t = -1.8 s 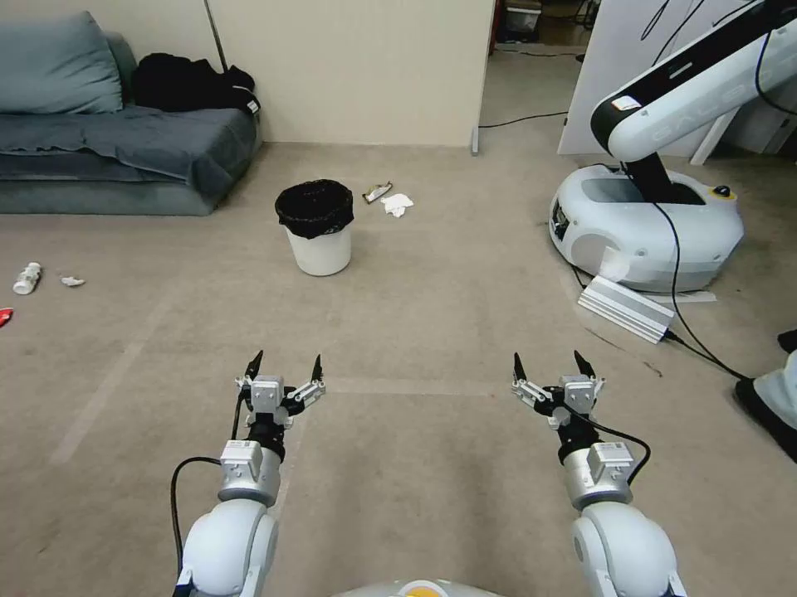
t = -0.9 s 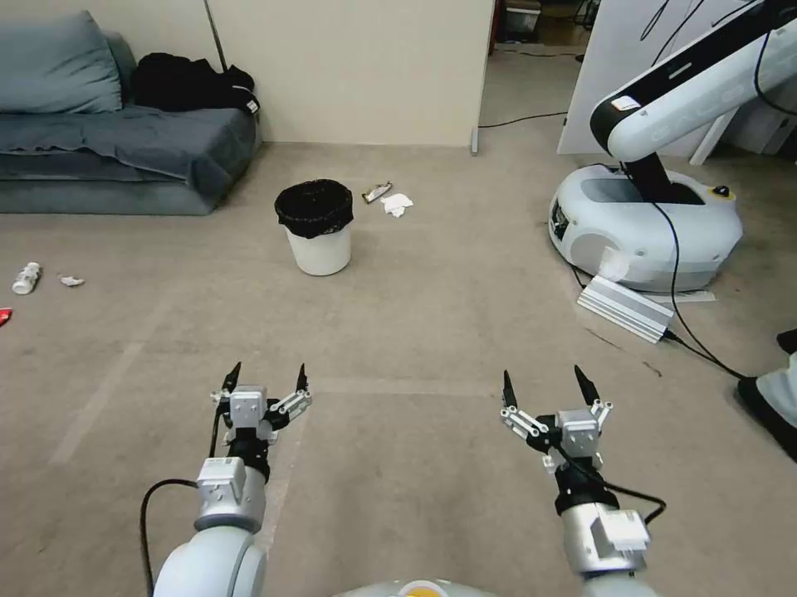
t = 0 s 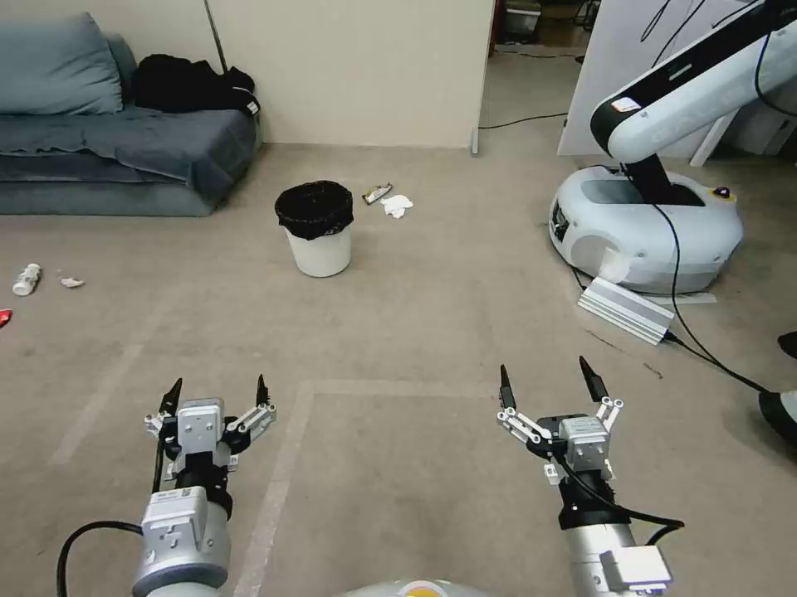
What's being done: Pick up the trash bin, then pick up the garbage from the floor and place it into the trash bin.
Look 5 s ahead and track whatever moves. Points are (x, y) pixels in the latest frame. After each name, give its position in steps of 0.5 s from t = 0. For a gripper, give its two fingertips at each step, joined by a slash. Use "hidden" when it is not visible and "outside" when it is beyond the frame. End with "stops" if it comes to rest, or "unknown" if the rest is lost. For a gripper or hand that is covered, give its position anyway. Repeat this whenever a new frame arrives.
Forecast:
white trash bin with black liner: (316, 228) (309, 245) (299, 277) (288, 316) (276, 357) (269, 377) stops
crumpled white tissue: (396, 205) (395, 219) (395, 240) (397, 266) (398, 291) (398, 304) stops
robot's left gripper: (181, 383)/(261, 377) (185, 382)/(264, 377) (185, 382)/(264, 377) (183, 383)/(262, 378) (182, 383)/(261, 378) (182, 384)/(261, 378) (153, 372)/(233, 360) (106, 369)/(188, 348) (151, 400)/(219, 377) (158, 398)/(224, 376) (162, 398)/(227, 376)
robot's right gripper: (580, 361)/(504, 369) (578, 361)/(503, 369) (576, 360)/(501, 369) (577, 360)/(501, 369) (579, 360)/(503, 368) (575, 359)/(499, 369) (574, 358)/(497, 369) (573, 361)/(497, 373) (566, 364)/(492, 376) stops

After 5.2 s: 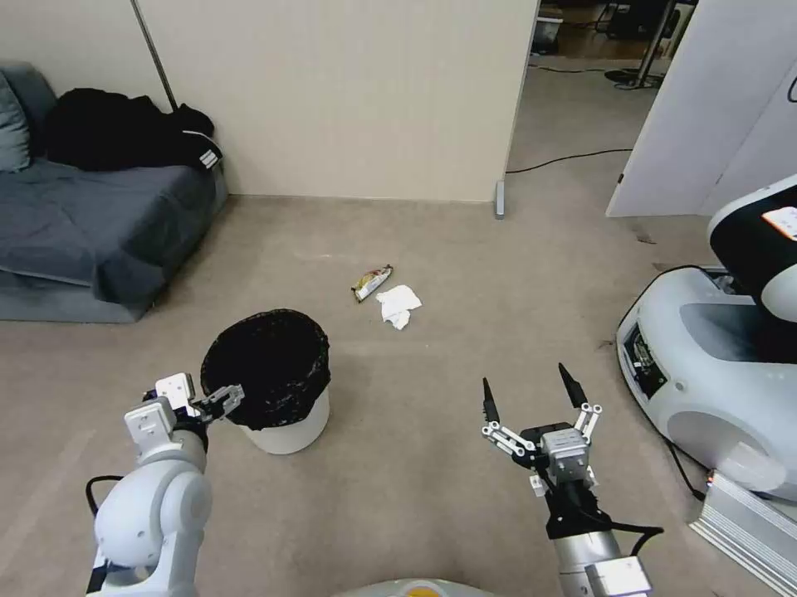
white trash bin with black liner: (268, 379) (268, 379) (274, 377) (276, 377) (285, 388) (288, 396) (285, 397) (282, 402) (286, 415) (289, 429) (285, 426)
robot's left gripper: (169, 400)/(231, 377) (179, 419)/(235, 396) (195, 417)/(247, 395) (220, 414)/(254, 399) (240, 422)/(250, 417) (245, 442)/(252, 439) (240, 440)/(246, 437) (204, 393)/(204, 393) (196, 395)/(196, 395) (211, 416)/(211, 416) (205, 410)/(205, 410)
robot's right gripper: (560, 367)/(487, 381) (528, 379)/(459, 395) (526, 381)/(458, 399) (524, 380)/(455, 398) (523, 379)/(454, 397) (522, 377)/(452, 395) (523, 375)/(453, 391) (524, 370)/(453, 383) (528, 361)/(455, 376) (528, 362)/(456, 378) (519, 364)/(448, 382)

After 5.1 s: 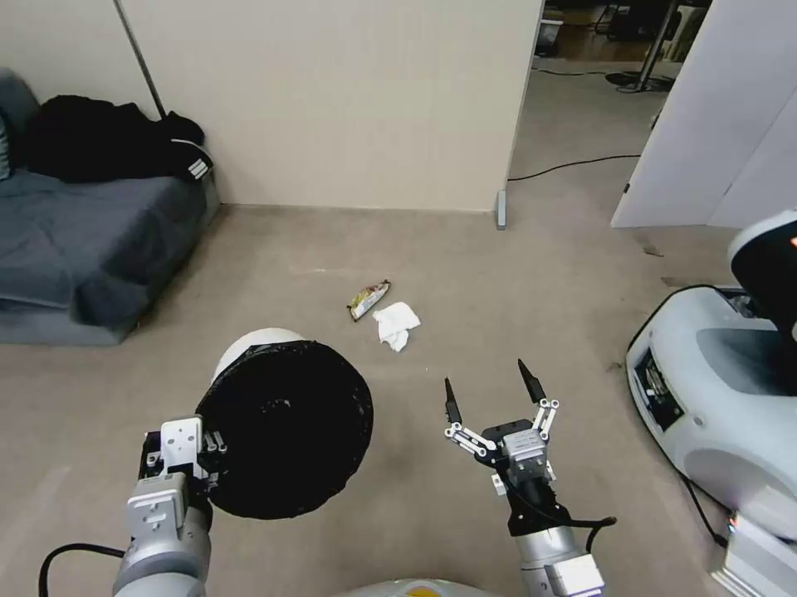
white trash bin with black liner: (284, 424) (280, 430) (276, 444) (277, 457) (280, 468) (281, 476) (279, 483) (281, 488) (285, 491) stops
crumpled white tissue: (396, 325) (395, 353) (395, 361) (395, 361) (395, 361) (395, 361) (395, 361) (395, 361) (395, 361) (395, 361) (394, 373)
robot's left gripper: (203, 409)/(203, 409) (200, 416)/(200, 416) (195, 430)/(196, 430) (195, 446)/(195, 446) (205, 463)/(206, 463) (205, 475)/(206, 475) (202, 481)/(202, 480) stops
robot's right gripper: (518, 364)/(448, 382) (519, 364)/(448, 383) (513, 364)/(442, 385) (502, 332)/(437, 351) (445, 317)/(397, 334) (413, 352)/(376, 369) (424, 355)/(391, 372) (449, 348)/(417, 364) (450, 346)/(418, 363) (440, 344)/(410, 363) (439, 350)/(409, 369)

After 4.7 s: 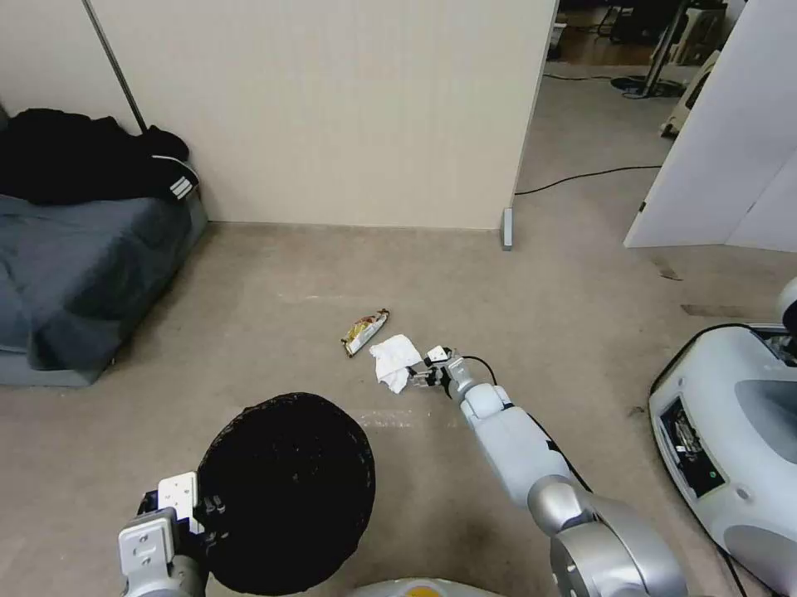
white trash bin with black liner: (285, 494) (285, 493) (287, 495) (289, 497) (288, 501) (288, 504) stops
crumpled white tissue: (395, 361) (394, 382) stops
robot's right gripper: (440, 349)/(409, 368) (438, 350)/(408, 370) (428, 351)/(398, 373) (412, 354)/(385, 379) (412, 365)/(384, 388) (418, 371)/(391, 394) (429, 371)/(400, 392) (427, 373)/(403, 391) (417, 384)/(409, 390) (413, 388)/(413, 388) (409, 381)/(409, 381)

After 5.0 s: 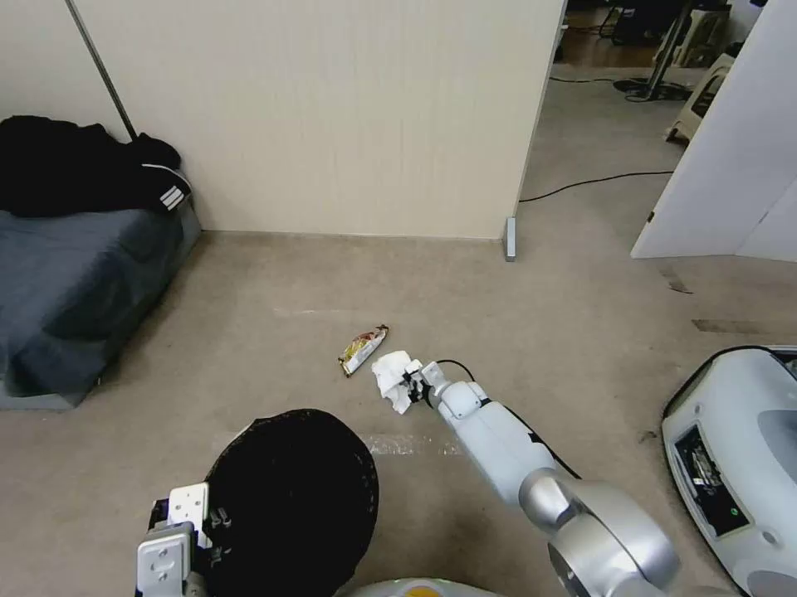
white trash bin with black liner: (290, 510) (288, 495) (287, 479) (288, 478) (289, 479) (290, 474) stops
crumpled white tissue: (395, 379) (368, 339) (342, 298) (309, 323) (282, 363) (282, 402) (283, 441) (289, 456) (296, 464) (298, 470) (291, 469)
robot's left gripper: (209, 494)/(209, 494) (201, 485)/(201, 485) (204, 469)/(204, 469) (210, 467)/(211, 466) (214, 462)/(214, 462) (214, 457)/(214, 457) (214, 456)/(215, 456) (219, 460)/(219, 460) (217, 458)/(217, 458) stops
robot's right gripper: (409, 381)/(409, 381) (397, 345)/(396, 345) (359, 294)/(359, 294) (326, 296)/(325, 296) (311, 362)/(311, 362) (319, 396)/(319, 397) (301, 434)/(301, 434) (315, 435)/(314, 435) (329, 426)/(308, 452) (363, 415)/(324, 471) (417, 354)/(371, 407)

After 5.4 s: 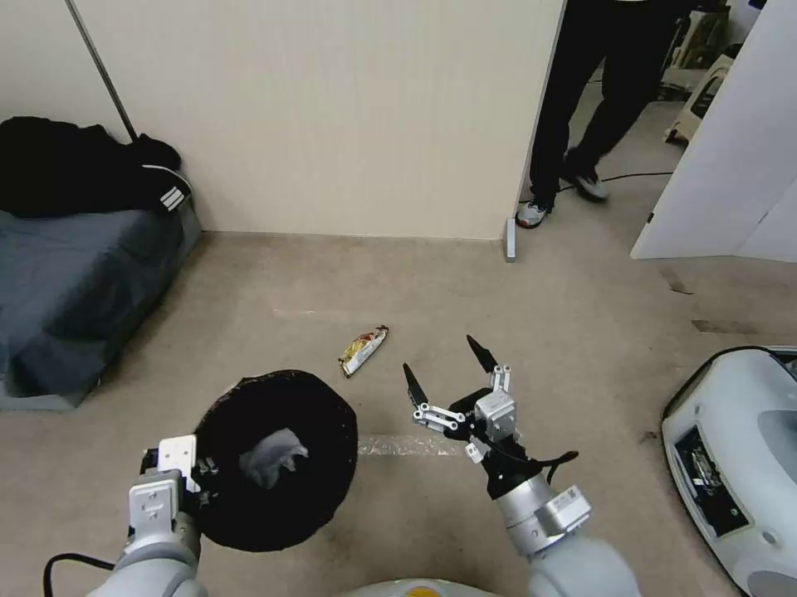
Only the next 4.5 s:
white trash bin with black liner: (275, 460) (259, 466) (257, 466) (257, 466) (257, 464) (260, 460) (266, 455) stops
crumpled white tissue: (273, 456) (254, 460) (252, 460) (252, 459) (252, 457) (258, 454) (266, 449) stops
robot's left gripper: (197, 444)/(197, 444) (179, 451)/(179, 451) (173, 454)/(173, 454) (174, 453)/(175, 453) (173, 451)/(174, 451) (181, 448)/(181, 448) (191, 442)/(191, 442) stops
robot's right gripper: (468, 340)/(407, 368) (471, 368)/(411, 391) (466, 371)/(407, 394) (465, 369)/(407, 392) (463, 367)/(405, 391) (461, 367)/(403, 393) (461, 366)/(403, 391) (461, 367)/(403, 393) (461, 368)/(403, 393) (462, 356)/(406, 380)

